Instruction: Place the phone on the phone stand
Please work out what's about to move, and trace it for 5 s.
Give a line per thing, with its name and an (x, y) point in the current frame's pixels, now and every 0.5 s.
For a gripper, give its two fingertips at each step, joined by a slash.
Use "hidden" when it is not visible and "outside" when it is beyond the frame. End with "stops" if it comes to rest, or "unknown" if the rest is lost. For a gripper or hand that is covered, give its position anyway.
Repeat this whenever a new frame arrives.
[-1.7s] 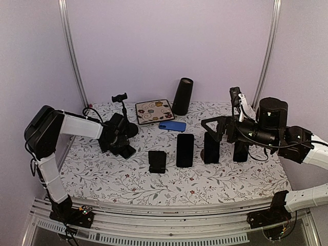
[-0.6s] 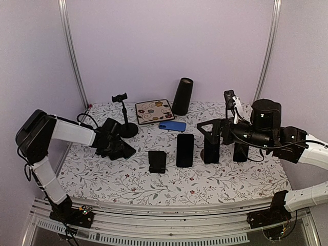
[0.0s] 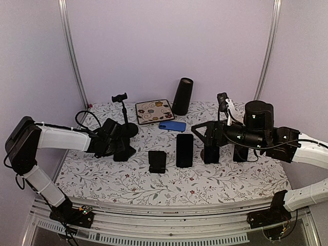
black phone: (121, 150) (121, 150) (121, 150) (121, 151) (121, 151) (122, 152) (124, 156) (126, 159) stops
robot's left gripper: (114, 148)/(121, 145) (113, 148)/(121, 145) (111, 149)/(123, 145) (109, 151)/(125, 146) (115, 141)/(131, 138) (116, 138)/(130, 137) (112, 147)/(130, 146) (110, 156)/(128, 152) (116, 163)/(133, 154) (118, 161)/(134, 151) (117, 160)/(133, 152)
robot's right gripper: (192, 128)/(208, 126) (191, 129)/(207, 127) (191, 129)/(207, 127) (191, 129)/(207, 127) (193, 129)/(209, 127) (196, 129)/(212, 127) (195, 130)/(211, 128) (195, 133)/(211, 130) (194, 133)/(209, 131) (194, 133)/(210, 131) (195, 137)/(210, 134)

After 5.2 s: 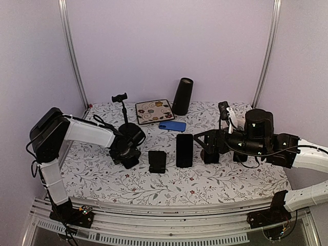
black phone: (126, 158) (123, 163) (124, 154) (129, 138) (151, 134) (163, 135) (176, 137) (180, 137) (184, 135) (188, 132) (190, 132)
robot's left gripper: (118, 159)/(132, 153) (115, 161)/(128, 156) (115, 154)/(128, 149) (123, 138)/(137, 134) (145, 131)/(159, 134) (167, 130)/(181, 139) (169, 132)/(183, 141) (167, 128)/(186, 140) (177, 133)/(196, 148) (179, 134)/(188, 142) (181, 137)/(181, 138)
robot's right gripper: (195, 137)/(210, 134) (194, 137)/(210, 134) (189, 138)/(205, 136) (179, 135)/(195, 133) (167, 130)/(181, 129) (171, 122)/(179, 124) (176, 122)/(177, 123) (180, 119)/(181, 120) (191, 115)/(192, 116) (196, 115)/(197, 116) (198, 117)/(200, 119)

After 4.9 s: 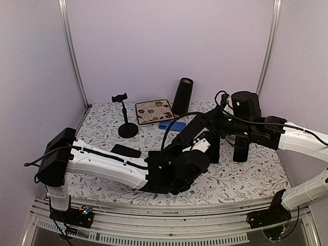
black phone: (191, 133) (190, 129) (180, 124) (175, 123) (175, 120) (178, 122) (181, 127) (181, 132) stops
robot's left gripper: (180, 137)/(181, 138) (181, 136)/(182, 136) (176, 132)/(177, 132) (172, 133)/(173, 134) (175, 132)/(175, 133) (178, 135)/(178, 135) (180, 138)/(180, 139) (174, 130)/(185, 137) (177, 124)/(198, 136) (174, 126)/(196, 139) (173, 126)/(196, 138)
robot's right gripper: (198, 117)/(199, 119) (196, 108)/(204, 117) (201, 99)/(212, 107) (196, 105)/(208, 107) (188, 112)/(194, 111) (189, 109)/(190, 108) (188, 109)/(188, 109) (186, 118)/(187, 118) (185, 120)/(186, 120) stops

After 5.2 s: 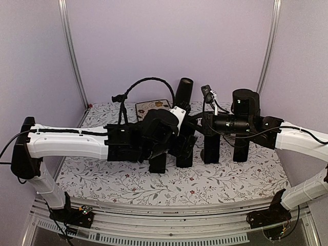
black phone: (183, 134) (183, 134) (182, 136) (181, 138) (176, 142) (164, 140) (158, 141) (156, 144) (155, 147) (156, 150) (156, 153)
robot's left gripper: (174, 127)/(196, 139) (177, 129)/(195, 138) (178, 130)/(194, 138) (176, 134)/(192, 143) (172, 134)/(188, 142) (153, 135)/(169, 139) (150, 135)/(166, 138) (148, 138)/(164, 140) (149, 142)/(165, 144) (149, 145)/(165, 147) (150, 148)/(165, 150)
robot's right gripper: (185, 121)/(186, 121) (185, 122)/(186, 121) (185, 122)/(186, 122) (183, 122)/(188, 121) (184, 119)/(195, 117) (190, 116)/(203, 115) (195, 117)/(208, 116) (195, 119)/(208, 118) stops

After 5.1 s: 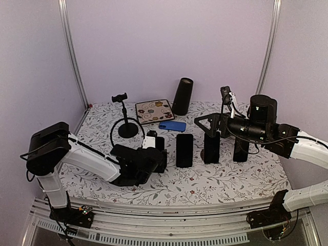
robot's left gripper: (150, 149)/(165, 151) (150, 150)/(166, 152) (148, 150)/(167, 152) (146, 150)/(167, 152) (146, 148)/(168, 150) (143, 142)/(165, 145) (134, 137)/(156, 137) (116, 137)/(135, 131) (109, 114)/(127, 107) (105, 104)/(120, 96) (111, 103)/(124, 96)
robot's right gripper: (195, 121)/(208, 119) (195, 121)/(208, 120) (195, 121)/(208, 120) (195, 121)/(208, 120) (195, 123)/(208, 122) (192, 124)/(206, 122) (192, 121)/(206, 119) (197, 114)/(211, 114) (206, 111)/(219, 111) (212, 113)/(224, 113) (215, 114)/(227, 114)

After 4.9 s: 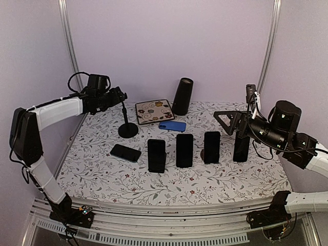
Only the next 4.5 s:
black phone stand with round base: (126, 118) (126, 118) (127, 115) (129, 110) (130, 105) (141, 117) (161, 146) (181, 175) (186, 182) (188, 184)
robot's left gripper: (111, 102)/(123, 96) (117, 106)/(128, 103) (122, 107)/(128, 106) (121, 103)/(122, 103) (116, 85)/(117, 85) (129, 88)/(130, 89) (156, 129)/(157, 129) (179, 157)/(179, 158) (190, 162)/(190, 163) (190, 164)/(190, 165)
robot's right gripper: (215, 114)/(227, 114) (215, 114)/(228, 114) (217, 115)/(230, 115) (218, 115)/(231, 115) (214, 118)/(226, 117) (205, 128)/(213, 122) (205, 138)/(206, 123) (200, 143)/(199, 131) (198, 152)/(197, 143) (194, 154)/(192, 149)

